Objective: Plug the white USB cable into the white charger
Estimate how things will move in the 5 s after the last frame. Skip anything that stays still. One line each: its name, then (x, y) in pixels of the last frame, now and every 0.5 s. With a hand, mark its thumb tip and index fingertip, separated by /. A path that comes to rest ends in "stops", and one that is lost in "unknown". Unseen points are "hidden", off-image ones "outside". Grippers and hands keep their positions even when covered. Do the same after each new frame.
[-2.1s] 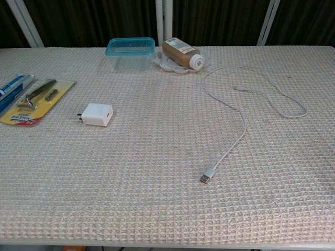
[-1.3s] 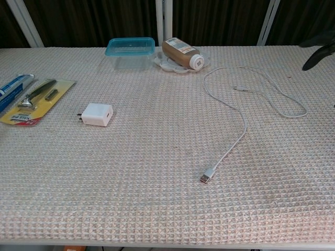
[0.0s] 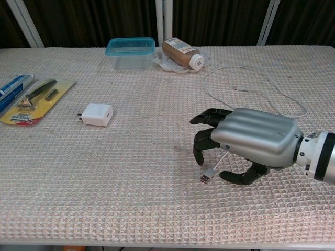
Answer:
white USB cable: (247, 110) (247, 110) (247, 110) (250, 101) (256, 90) (261, 85) (264, 85) (265, 86) (264, 87) (253, 87) (238, 84)
white charger: (97, 115) (97, 115) (97, 115) (97, 115) (97, 115) (97, 115) (97, 115) (97, 114) (96, 111) (83, 89) (92, 73)
left robot hand: outside outside outside outside (9, 116)/(49, 60) (38, 119)/(71, 77) (80, 125)/(102, 101) (88, 126)/(106, 104) (89, 120)/(102, 100) (79, 101)/(87, 78) (88, 85)/(94, 61)
right robot hand: (221, 175)/(201, 164) (218, 177)/(204, 169) (217, 175)/(208, 171) (229, 145)/(220, 139) (258, 95)/(250, 87) (281, 71)/(273, 62) (294, 69)/(286, 60) (297, 73)/(290, 64) (290, 75)/(282, 67) (233, 78)/(226, 70) (175, 69)/(171, 61)

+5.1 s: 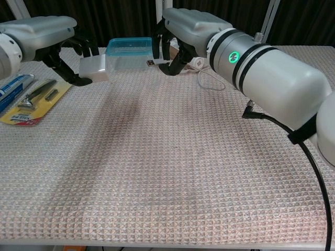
white USB cable: (233, 84) (230, 82) (229, 82) (228, 82) (227, 82) (226, 83) (226, 84) (225, 83) (225, 84) stops
white charger: (94, 69) (111, 57) (117, 56) (119, 58) (120, 59) (121, 60) (122, 62) (120, 61) (119, 61) (116, 64) (113, 66)
left robot hand: (91, 81)/(96, 56) (108, 70)/(113, 44) (115, 69)/(119, 43) (117, 70)/(121, 45) (118, 71)/(123, 46) (118, 72)/(124, 47) (119, 73)/(125, 49) (117, 72)/(122, 47) (117, 72)/(122, 48) (114, 75)/(119, 51) (110, 78)/(115, 54)
right robot hand: (160, 66)/(156, 58) (151, 60)/(150, 51) (147, 59)/(146, 51) (146, 61)/(144, 53) (143, 63)/(141, 54) (142, 65)/(140, 56) (142, 67)/(141, 59) (147, 69)/(144, 55) (147, 66)/(146, 59) (156, 69)/(157, 58) (167, 73)/(170, 55)

